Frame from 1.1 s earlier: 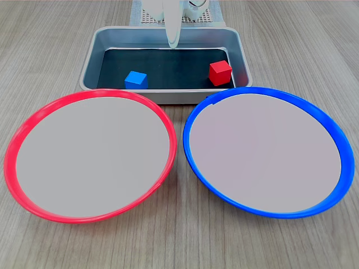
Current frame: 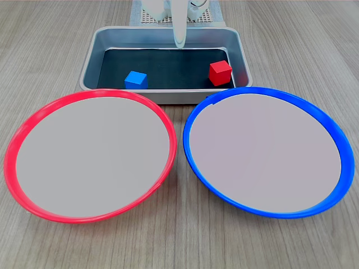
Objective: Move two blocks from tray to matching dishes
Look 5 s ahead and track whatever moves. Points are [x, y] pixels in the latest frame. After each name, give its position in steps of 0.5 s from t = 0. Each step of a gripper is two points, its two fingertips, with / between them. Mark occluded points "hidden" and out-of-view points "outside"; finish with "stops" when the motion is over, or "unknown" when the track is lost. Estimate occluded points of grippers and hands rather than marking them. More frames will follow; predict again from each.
red block: [220, 73] [218, 68] [217, 64] [199, 70] [114, 115] [102, 175] stops
blue block: [136, 82] [136, 82] [136, 82] [136, 82] [136, 82] [136, 82] [137, 82] [140, 76] [228, 87] [264, 131] [249, 150]
white robot gripper: [180, 48]/[179, 44] [190, 50]/[194, 52] [200, 52]/[208, 60] [192, 63]/[201, 76] [112, 110]/[110, 123] [95, 92]/[97, 102] [122, 60]/[145, 68] [130, 79]/[154, 85] [216, 86]/[245, 99] [256, 101]/[283, 113] [231, 91]/[249, 98]

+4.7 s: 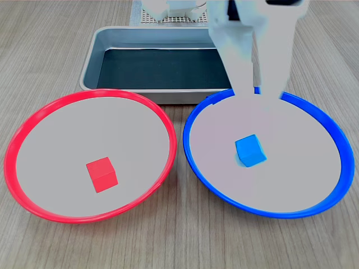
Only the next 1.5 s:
blue block: [251, 151] [249, 149] [247, 148] [245, 147]
white robot gripper: [246, 101]/[269, 111] [220, 84]/[235, 89] [195, 66]/[201, 66] [169, 48]/[167, 44]

